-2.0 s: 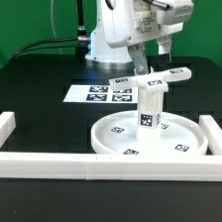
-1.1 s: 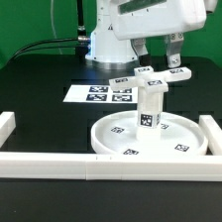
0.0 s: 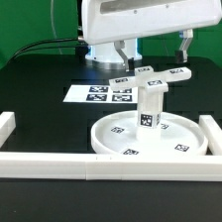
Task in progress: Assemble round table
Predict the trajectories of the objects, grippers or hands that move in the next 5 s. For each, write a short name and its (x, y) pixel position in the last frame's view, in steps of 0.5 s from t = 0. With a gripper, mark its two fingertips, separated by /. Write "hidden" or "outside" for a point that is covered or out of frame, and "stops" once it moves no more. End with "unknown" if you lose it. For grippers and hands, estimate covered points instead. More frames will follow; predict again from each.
gripper: (134, 70)/(174, 63) (139, 74)/(166, 64) (138, 77)/(159, 66) (138, 84)/(159, 73) (137, 88)/(159, 76) (139, 86)/(155, 78) (137, 84)/(162, 80) (137, 83)/(165, 82) (138, 82)/(164, 83) (145, 81)/(158, 85) (150, 80)/(152, 86)

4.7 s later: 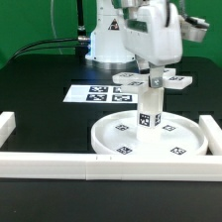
gripper: (148, 80)/(154, 86) (151, 80)/(151, 86) (153, 76)/(150, 84) (158, 57)/(156, 64) (155, 64)/(173, 68) (151, 65)/(181, 66) (144, 67)/(185, 63) (142, 71)/(182, 64) (146, 75)/(174, 67) (148, 76)/(163, 67) (152, 79)/(155, 68)

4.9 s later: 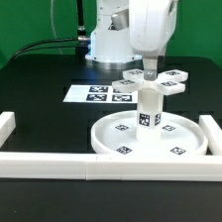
gripper: (152, 78)/(156, 68) (150, 84)/(153, 73) (147, 90)/(151, 78) (147, 89)/(150, 80) (143, 88)/(154, 81) (140, 86)/(164, 83) (138, 85)/(166, 85) (141, 85)/(164, 88) (146, 84)/(156, 89) (147, 83)/(154, 91) (149, 61)/(160, 66)

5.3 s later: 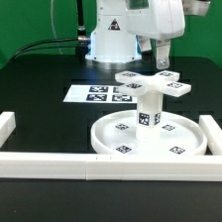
gripper: (149, 62)/(161, 67) (148, 63)/(183, 64) (144, 65)/(185, 63) (143, 69)/(182, 63) (145, 71)/(174, 63) (150, 72)/(165, 63) (154, 75)/(156, 64) (157, 80)/(147, 69) (155, 84)/(145, 71) (154, 91)/(145, 78) (151, 89)/(146, 80)

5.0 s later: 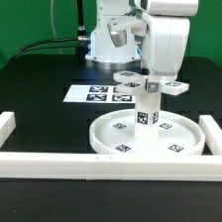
gripper: (151, 89)/(146, 80) (146, 89)/(151, 80) (140, 87)/(160, 82) (139, 85)/(163, 83) (137, 84)/(164, 86) (140, 84)/(164, 87) (144, 83)/(159, 88) (152, 83)/(152, 88) (155, 83)/(147, 88) (159, 84)/(143, 88) (164, 79)/(142, 84)

